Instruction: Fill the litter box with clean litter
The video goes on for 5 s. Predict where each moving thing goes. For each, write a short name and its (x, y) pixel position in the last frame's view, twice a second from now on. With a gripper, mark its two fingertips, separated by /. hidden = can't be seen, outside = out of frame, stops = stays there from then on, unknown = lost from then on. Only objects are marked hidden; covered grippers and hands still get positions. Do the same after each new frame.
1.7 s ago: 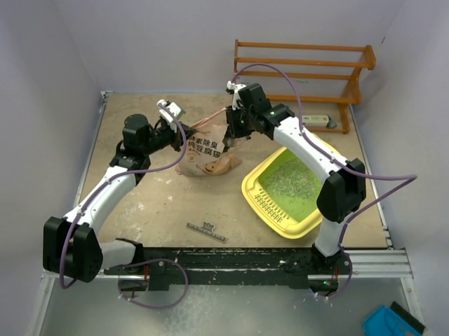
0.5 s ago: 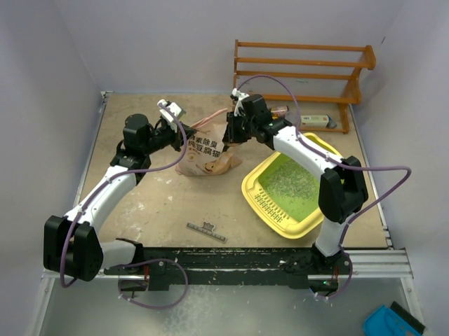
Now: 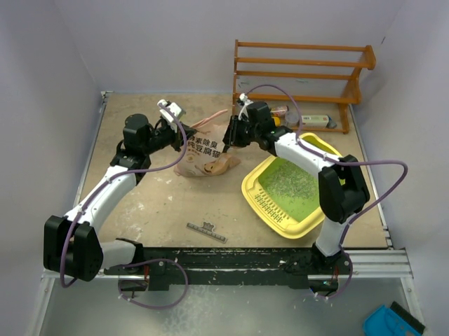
metal scoop: hidden hidden hidden hidden (224, 139) (237, 139) (242, 141) (246, 143) (250, 145) (253, 145) (258, 145)
robot's right gripper: (218, 144)/(222, 144) (215, 147)/(218, 148) (213, 144)/(215, 146) (220, 141)/(222, 143) (233, 137)/(234, 139) (247, 137)/(248, 140) (257, 140)/(258, 142) (262, 143)/(263, 146) (266, 145)/(267, 148) (271, 145)/(271, 148) (275, 146)/(275, 149)

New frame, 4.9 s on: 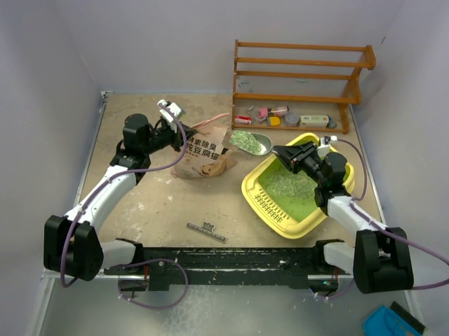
metal scoop: (257, 144) (268, 148) (279, 151) (301, 162) (323, 171) (335, 174) (342, 174) (343, 171) (342, 165) (331, 156) (299, 152)
robot's left gripper: (196, 130)/(196, 130) (196, 130)/(196, 130) (196, 130)/(196, 130) (196, 130)/(196, 130) (197, 130)/(197, 130) (197, 130)/(197, 130) (197, 130)/(197, 130) (198, 130)/(198, 130) (197, 130)/(197, 130) (197, 130)/(197, 130) (181, 113)/(187, 117)
robot's right gripper: (274, 147)/(274, 150) (283, 151)/(282, 153) (296, 160)/(295, 162) (319, 171)/(320, 174) (335, 178)/(337, 182) (349, 178)/(352, 182) (355, 177)/(359, 181) (358, 170)/(363, 173) (352, 162)/(359, 165) (341, 150)/(347, 151) (311, 144)/(316, 145)

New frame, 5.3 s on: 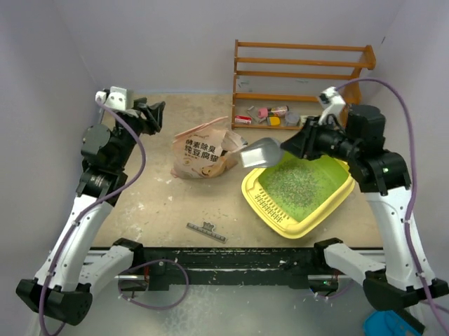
metal scoop: (267, 151) (186, 171) (151, 188) (135, 213) (133, 217) (132, 219) (135, 221) stops
robot's left gripper: (147, 98)/(163, 101) (110, 105)/(129, 107) (106, 119)/(125, 121) (112, 126)/(130, 128) (114, 130)/(134, 132) (117, 131)/(136, 134) (121, 132)/(139, 135) (135, 132)/(154, 137) (164, 133)/(182, 143) (177, 134)/(193, 145) (179, 133)/(194, 146)
robot's right gripper: (281, 144)/(285, 144) (195, 158)/(199, 156) (146, 177)/(149, 176) (139, 202)/(142, 200) (137, 204)/(140, 203) (140, 211)/(149, 208) (153, 212)/(164, 207) (180, 206)/(193, 199) (239, 170)/(253, 164) (258, 157)/(268, 155) (253, 149)/(259, 146)

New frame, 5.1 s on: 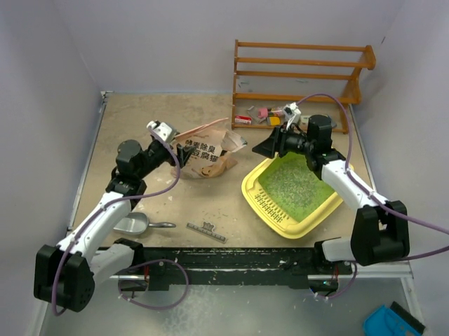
robot's left gripper: (181, 133)/(195, 146) (178, 134)/(178, 134) (174, 134)/(174, 134) (174, 134)/(174, 134) (171, 129)/(171, 129) (177, 133)/(179, 135) (177, 135)/(184, 141) (184, 143)/(184, 143) (179, 143)/(179, 143) (177, 134)/(177, 134) (173, 141)/(173, 141)
robot's right gripper: (253, 149)/(259, 145) (249, 141)/(255, 140) (233, 128)/(240, 125) (233, 136)/(234, 136) (237, 140)/(238, 140) (243, 143)/(243, 143) (243, 143)/(243, 143) (243, 143)/(243, 143) (252, 141)/(252, 141) (253, 142)/(253, 142) (245, 143)/(249, 141)

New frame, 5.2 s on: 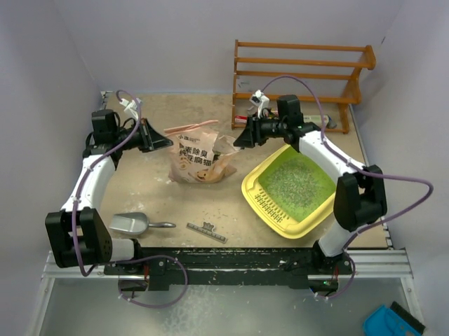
robot's left gripper: (172, 141)/(172, 141) (169, 132)/(173, 134) (172, 137)/(176, 139) (186, 138)/(190, 142) (187, 138)/(187, 138) (182, 145)/(182, 145) (180, 152)/(180, 152) stops
robot's right gripper: (235, 144)/(239, 141) (233, 146)/(235, 145) (238, 149)/(238, 149) (238, 149)/(238, 149) (239, 149)/(239, 149) (242, 152)/(242, 152) (244, 150)/(248, 150) (225, 150)/(228, 143) (210, 161)/(212, 153) (207, 162)/(210, 148) (212, 165)/(213, 152)

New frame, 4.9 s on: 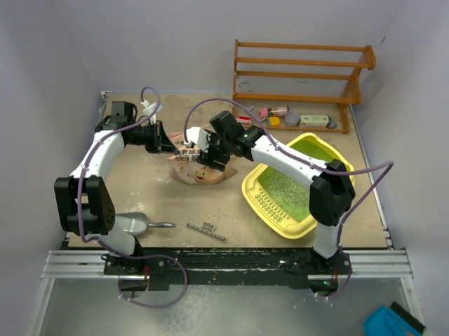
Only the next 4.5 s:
robot's left gripper: (178, 151)/(178, 151) (174, 144)/(177, 144) (173, 138)/(178, 140) (173, 138)/(177, 138) (178, 146)/(183, 148) (183, 142)/(189, 150) (192, 146)/(195, 157) (199, 157)/(199, 157) (198, 153)/(198, 153) (194, 137)/(198, 159)
robot's right gripper: (210, 167)/(213, 150) (213, 162)/(213, 159) (214, 162)/(214, 160) (213, 162)/(213, 160) (213, 163)/(213, 161) (212, 164)/(213, 161) (213, 163)/(214, 161) (214, 163)/(214, 161) (221, 158)/(223, 155) (223, 157)/(223, 157)

